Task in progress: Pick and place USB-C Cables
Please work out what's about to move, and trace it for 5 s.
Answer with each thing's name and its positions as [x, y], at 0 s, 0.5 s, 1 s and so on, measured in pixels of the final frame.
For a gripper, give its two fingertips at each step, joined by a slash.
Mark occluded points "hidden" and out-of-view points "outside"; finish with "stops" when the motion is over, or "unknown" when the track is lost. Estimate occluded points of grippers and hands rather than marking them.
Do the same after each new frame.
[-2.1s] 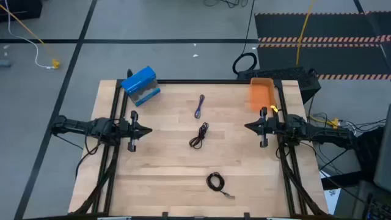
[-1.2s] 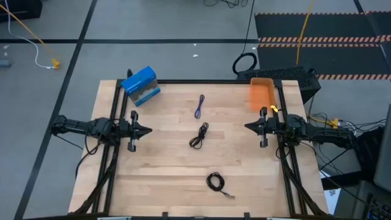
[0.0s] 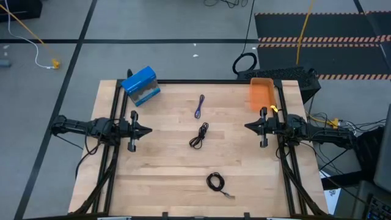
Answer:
robot's right gripper: [244, 126]/[244, 126] [244, 126]/[244, 126] [244, 126]/[244, 126] [248, 121]/[248, 121] [252, 112]/[252, 112] [257, 104]/[257, 104] [261, 95]/[261, 95] [260, 89]/[260, 89] [256, 90]/[256, 90] stops

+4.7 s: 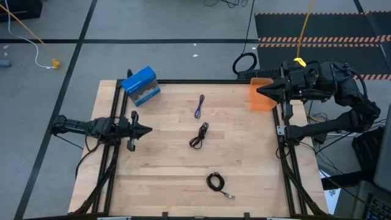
robot's left gripper: [152, 130]/[152, 131] [148, 125]/[148, 126] [141, 113]/[141, 114] [142, 100]/[142, 101] [156, 89]/[156, 90] [157, 89]/[157, 90] [163, 89]/[163, 90] [167, 92]/[167, 93] [167, 94]/[167, 95] stops
robot's right gripper: [256, 89]/[256, 89] [256, 89]/[256, 89] [256, 89]/[256, 89] [256, 89]/[256, 89] [256, 89]/[256, 89] [256, 89]/[256, 89] [255, 91]/[255, 91] [234, 99]/[234, 99] [231, 109]/[231, 109] [238, 130]/[238, 130] [242, 148]/[242, 148]

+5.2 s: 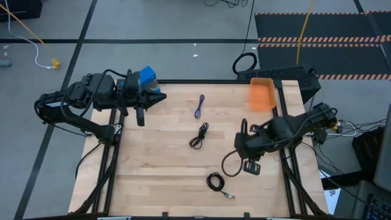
robot's right gripper: [247, 155]/[247, 155] [253, 159]/[253, 159] [245, 162]/[245, 162] [230, 174]/[230, 174] [216, 174]/[216, 174] [213, 177]/[216, 174] [214, 177]/[220, 170] [215, 177]/[221, 171] [214, 178]/[219, 171] stops

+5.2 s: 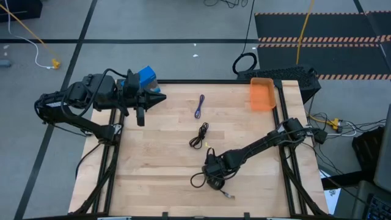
coiled black USB cable: [217, 183] [217, 182] [218, 182] [219, 183] [220, 184] [226, 177] [233, 168] [241, 161] [243, 154] [246, 148] [244, 132]
robot's right gripper: [215, 177]/[218, 173] [217, 176]/[218, 174] [217, 175]/[218, 174] [217, 175]/[218, 174] [219, 176]/[219, 175] [226, 172]/[227, 171] [234, 159]/[235, 158] [245, 152]/[246, 151] [252, 142]/[253, 142] [250, 140]/[250, 140] [245, 126]/[246, 125]

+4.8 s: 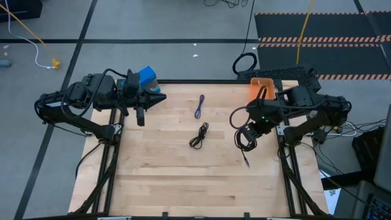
coiled black USB cable: [245, 142] [241, 117] [247, 95] [255, 86] [263, 77] [267, 78] [266, 77] [265, 79] [264, 82] [263, 83] [263, 86]
robot's left gripper: [166, 96]/[167, 97] [166, 96]/[167, 97] [166, 94]/[166, 95] [165, 89]/[165, 90] [169, 89]/[169, 90] [173, 87]/[173, 88] [172, 86]/[173, 87] [172, 86]/[172, 87] [172, 83]/[172, 84] [172, 83]/[172, 84] [170, 78]/[171, 79]
robot's right gripper: [248, 135]/[248, 134] [244, 112]/[245, 112] [250, 89]/[251, 89] [255, 78]/[256, 77] [267, 71]/[267, 70] [272, 75]/[273, 75] [272, 74]/[273, 73] [270, 72]/[271, 72] [267, 78]/[268, 78] stops

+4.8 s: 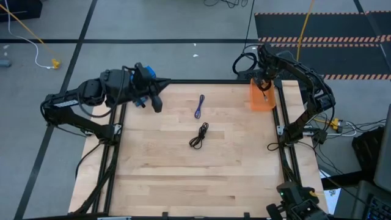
coiled black USB cable: [263, 84] [263, 89] [261, 93] [261, 94] [261, 95] [261, 95] [261, 95] [261, 95] [261, 95] hidden hidden
robot's left gripper: [171, 80]/[171, 81] [169, 75]/[170, 76] [168, 71]/[169, 72] [169, 72]/[169, 73] [169, 72]/[169, 73] [171, 76]/[171, 76] [173, 80]/[173, 81] [174, 86]/[174, 87] [173, 93]/[173, 94] [173, 104]/[173, 105] [178, 121]/[179, 122]
robot's right gripper: [267, 80]/[268, 79] [265, 84]/[266, 83] [262, 89]/[265, 86] [260, 92]/[264, 87] [259, 91]/[263, 85] [259, 88]/[264, 82] [261, 84]/[267, 77] [248, 86]/[254, 84] [242, 105]/[244, 104] [242, 109]/[242, 109] [242, 109]/[242, 109]

